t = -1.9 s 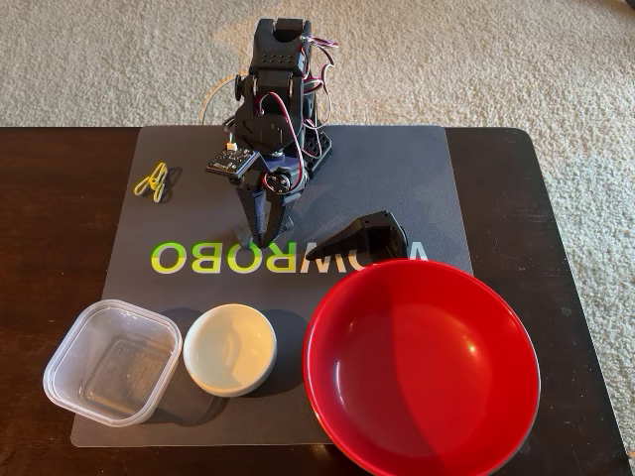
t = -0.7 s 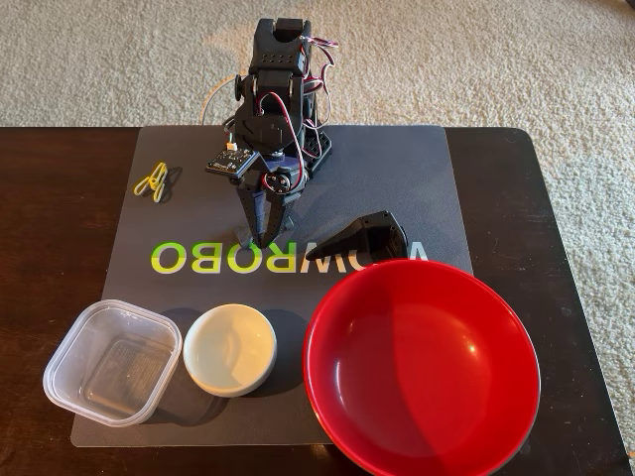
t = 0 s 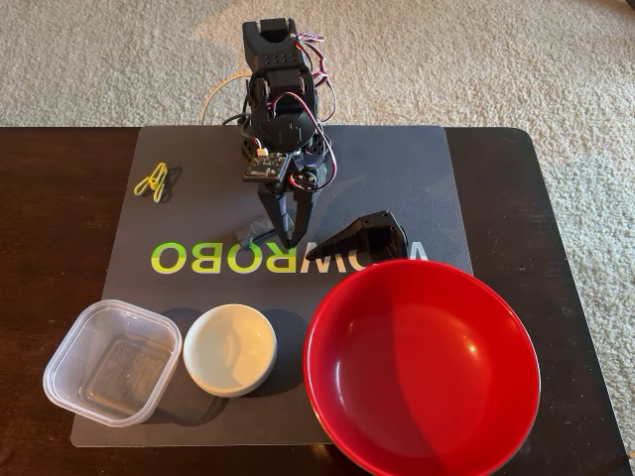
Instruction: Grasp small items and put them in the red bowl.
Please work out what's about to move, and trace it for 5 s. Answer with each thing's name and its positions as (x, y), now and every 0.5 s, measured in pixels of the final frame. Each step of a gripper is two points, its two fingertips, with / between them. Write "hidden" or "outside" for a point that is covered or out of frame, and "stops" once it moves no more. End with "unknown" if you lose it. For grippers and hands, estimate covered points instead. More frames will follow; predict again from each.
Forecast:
dark gray folded strap: (263, 228) (263, 228) (263, 228) (263, 228) (263, 228) (251, 221) (266, 224) (365, 305) (381, 377) (373, 370) (373, 370)
black robot gripper: (288, 248)/(294, 248) (269, 224)/(291, 233) (241, 203)/(258, 216) (250, 212)/(265, 227) (258, 221)/(272, 238) (248, 216)/(259, 230) (264, 223)/(272, 232) (365, 302)/(375, 312) (368, 355)/(406, 380) (306, 285)/(389, 332) (220, 277)/(254, 334)

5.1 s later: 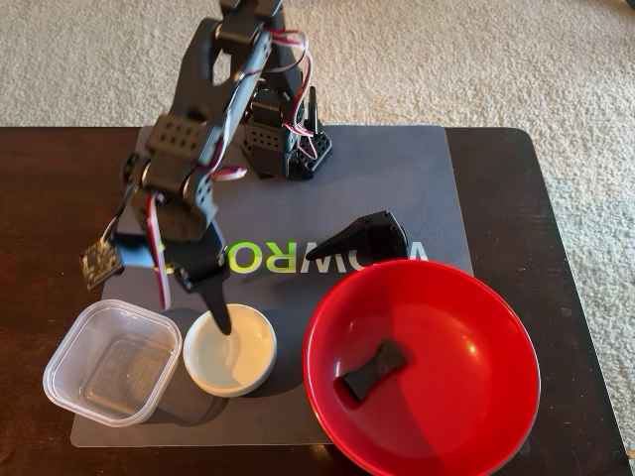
small white bowl: (230, 350) (230, 350) (223, 351) (305, 346) (387, 341) (429, 346) (424, 353) stops
clear plastic container: (113, 363) (113, 363) (111, 363) (110, 362) (110, 361) (109, 361) (109, 361) (109, 361) (109, 361) (121, 339) (192, 342)
black robot gripper: (203, 276)/(227, 334) (202, 302)/(223, 352) (205, 318)/(211, 331) (277, 319)/(282, 329) (348, 319)/(353, 327) (383, 324)/(398, 337) (351, 328)/(419, 362) (182, 293)/(197, 353) (145, 297)/(153, 362) (140, 299)/(144, 312) (195, 275)/(193, 285)

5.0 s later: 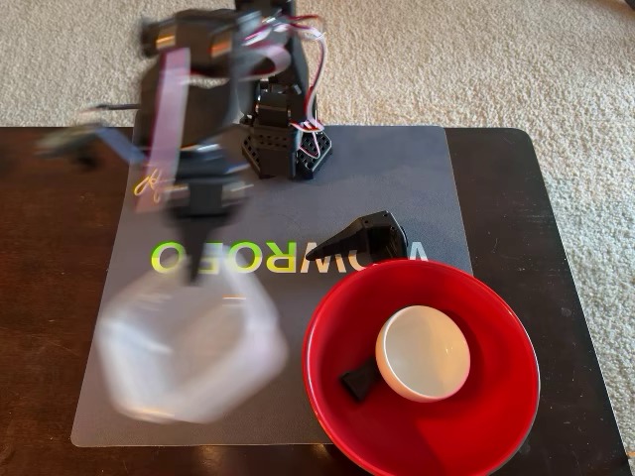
clear plastic container: (192, 342) (292, 348) (393, 353) (476, 354) stops
black pointed plastic part: (362, 239) (362, 239) (362, 239) (362, 239) (362, 239) (362, 239) (341, 238) (320, 227) (245, 213) (299, 280) (352, 348)
black robot gripper: (195, 275)/(193, 285) (253, 285)/(276, 298) (311, 296)/(359, 312) (350, 272)/(424, 284) (348, 213)/(416, 193) (362, 250)/(414, 223) (358, 248)/(381, 241) (339, 234)/(364, 232) (260, 230)/(278, 227) (305, 296)/(322, 301) (349, 363)/(366, 375)

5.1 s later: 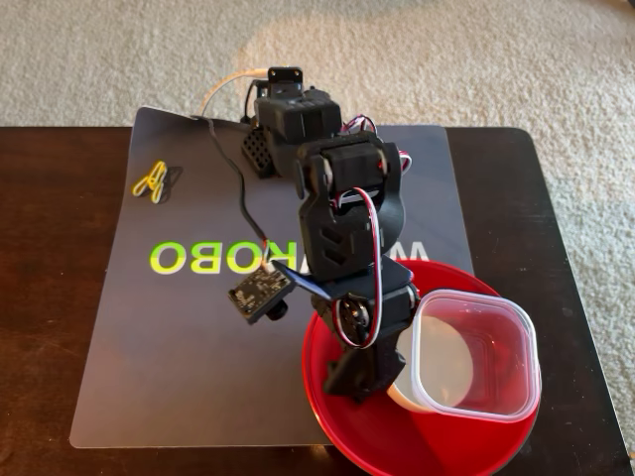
clear plastic container: (476, 355) (464, 334) stops
black pointed plastic part: (363, 361) (378, 391) (390, 393) stops
yellow clothespin: (153, 182) (153, 182) (153, 182) (153, 182) (153, 182) (153, 182) (154, 182) (156, 184) (159, 188) (164, 194) (170, 201)
black robot gripper: (358, 376)/(375, 390) (373, 413)/(408, 443) (376, 396)/(451, 433) (264, 268)/(298, 326) (209, 191)/(232, 239) (176, 156)/(186, 189) (154, 166)/(139, 189) (151, 168)/(130, 186) (163, 165)/(147, 181) (161, 160)/(150, 179) (157, 154)/(149, 178)

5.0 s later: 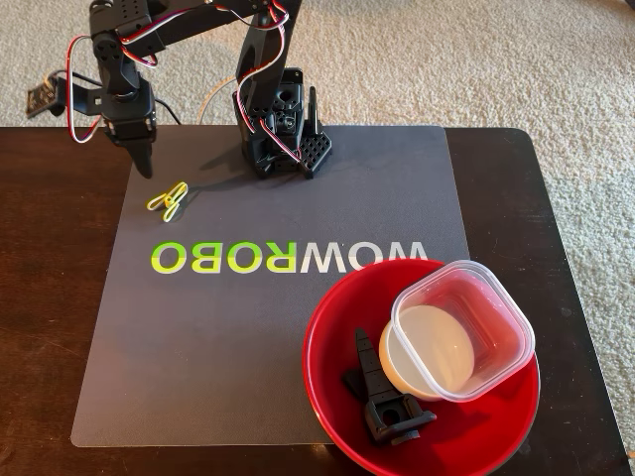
yellow clothespin: (170, 201) (170, 201) (170, 201) (162, 200) (156, 193) (192, 213) (296, 286) (350, 356) (355, 373) stops
black robot gripper: (157, 154)/(149, 178) (166, 182)/(164, 213) (172, 191)/(175, 219) (169, 194)/(174, 212) (164, 189)/(168, 203) (201, 213)/(206, 225) (303, 288)/(311, 299) (357, 354)/(367, 367) (335, 311)/(358, 342) (285, 244)/(302, 279) (242, 234)/(246, 261)

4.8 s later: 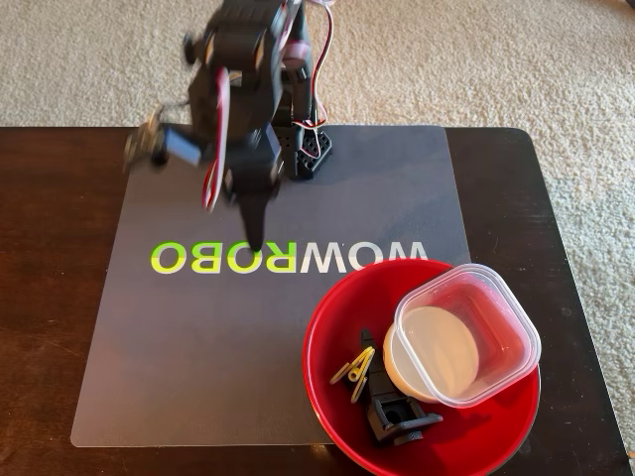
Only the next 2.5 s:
black robot gripper: (250, 224)/(256, 252) (231, 248)/(230, 275) (223, 245)/(220, 266) (218, 244)/(214, 263) stops

